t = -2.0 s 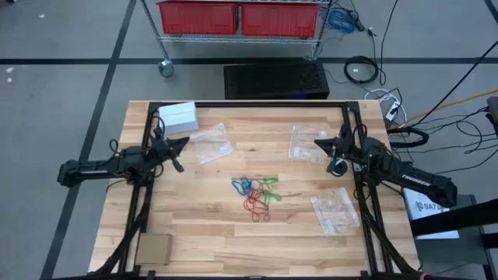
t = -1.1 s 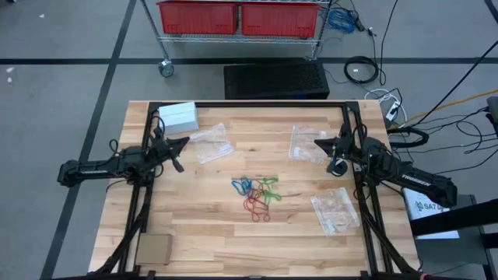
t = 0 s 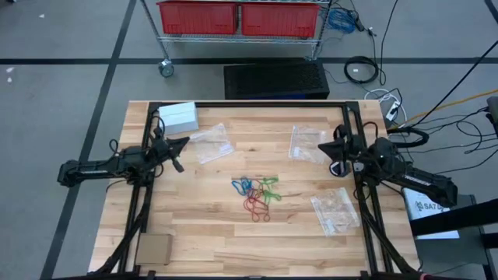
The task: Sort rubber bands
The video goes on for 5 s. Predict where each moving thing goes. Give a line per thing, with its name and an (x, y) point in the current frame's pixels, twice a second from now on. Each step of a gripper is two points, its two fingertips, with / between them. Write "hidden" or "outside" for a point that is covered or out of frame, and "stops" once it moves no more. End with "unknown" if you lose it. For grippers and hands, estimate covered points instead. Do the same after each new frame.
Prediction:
clear plastic zip bag: (308, 144) (308, 144) (308, 144) (308, 144) (308, 144) (308, 143) (303, 145) (300, 142) (296, 141) (287, 146) (278, 150)
robot's right gripper: (317, 146)/(317, 146) (308, 146)/(308, 145) (299, 140)/(303, 137) (289, 139)/(296, 137) (291, 138)/(298, 136) (293, 136)/(296, 134) (275, 146)/(277, 143) (280, 155)/(284, 149) (285, 149)/(285, 148) (279, 150)/(279, 150) (277, 157)/(277, 157)

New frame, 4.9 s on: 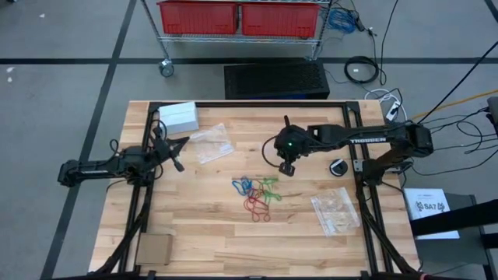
clear plastic zip bag: (280, 149) (271, 154) (265, 156) (260, 157) (256, 159) (252, 160) (251, 164) stops
robot's left gripper: (190, 139)/(190, 139) (188, 136)/(188, 136) (189, 137)/(189, 137) (192, 142)/(192, 143) (207, 146)/(208, 154) (236, 150)/(237, 159) (244, 160)/(243, 164) stops
robot's right gripper: (277, 155)/(277, 155) (272, 159)/(272, 159) (269, 158)/(269, 158) (265, 157)/(265, 157) (259, 158)/(259, 158) (258, 158)/(258, 158) (258, 162)/(258, 162) (261, 163)/(261, 162) (249, 161)/(250, 154) (244, 164)/(245, 158) (245, 161)/(245, 160)

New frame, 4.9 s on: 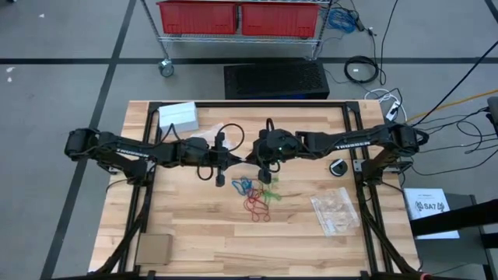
robot's right gripper: (245, 161)/(245, 161) (244, 162)/(244, 156) (243, 163)/(244, 159) (247, 162)/(247, 161) (263, 167)/(263, 167) (273, 169)/(273, 169) (270, 168)/(271, 162) (257, 158)/(257, 158) stops

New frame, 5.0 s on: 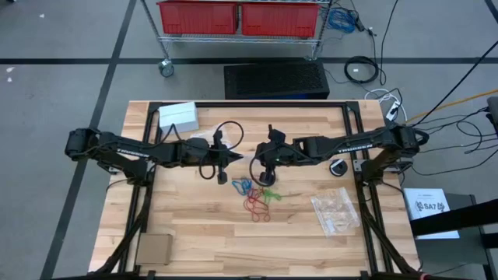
robot's left gripper: (243, 156)/(243, 156) (242, 156)/(242, 156) (242, 157)/(242, 157) (242, 157)/(242, 157) (242, 157)/(242, 157) (242, 156)/(242, 156) (243, 156)/(243, 156) (242, 154)/(242, 154) (244, 159)/(244, 160) (250, 161)/(250, 167) (250, 157)/(251, 162)
robot's right gripper: (255, 157)/(255, 157) (253, 160)/(253, 160) (253, 161)/(254, 157) (253, 163)/(254, 158) (253, 163)/(254, 158) (252, 164)/(252, 159) (252, 161)/(253, 157) (250, 164)/(250, 161) (255, 161)/(255, 161) (263, 166)/(263, 166) (264, 167)/(264, 167)

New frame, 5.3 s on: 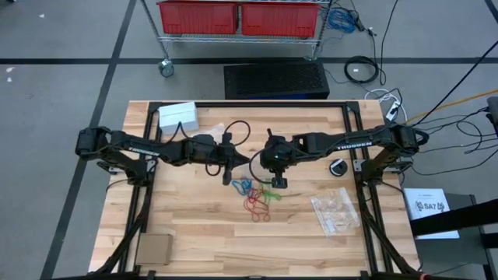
robot's right gripper: (265, 168)/(265, 168) (265, 168)/(265, 168) (267, 168)/(267, 168) (267, 168)/(267, 168) (265, 169)/(265, 165) (270, 164)/(270, 160) (265, 163)/(265, 163) (258, 167)/(258, 167) (255, 163)/(255, 163) (250, 173)/(250, 166) (250, 165)/(252, 156)

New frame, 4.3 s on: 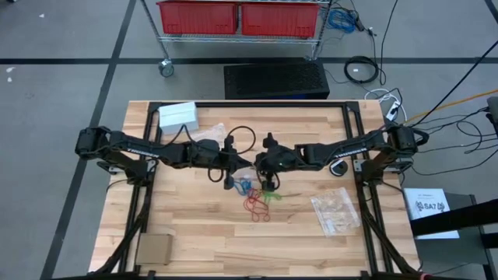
clear plastic zip bag: (250, 170) (250, 167) (250, 165) (251, 162) (252, 159) (253, 155) (251, 152) (247, 152) (246, 152) (241, 152) (238, 152)
green rubber band: hidden hidden hidden (269, 173) hidden (269, 173) (269, 173) (268, 174) (263, 172) (247, 151) (244, 145)
robot's left gripper: (251, 163)/(251, 163) (251, 160)/(251, 160) (249, 156)/(249, 156) (250, 154)/(250, 154) (247, 153)/(247, 153) (243, 149)/(243, 149) (234, 142)/(234, 142) stops
robot's right gripper: (250, 169)/(250, 167) (250, 170)/(251, 162) (248, 160)/(248, 157) (245, 159)/(245, 156) (249, 163)/(251, 152) (259, 156)/(260, 144) (271, 172)/(272, 161) (270, 178)/(271, 169) (263, 176)/(263, 175) (246, 146)/(246, 146) (248, 143)/(248, 143)

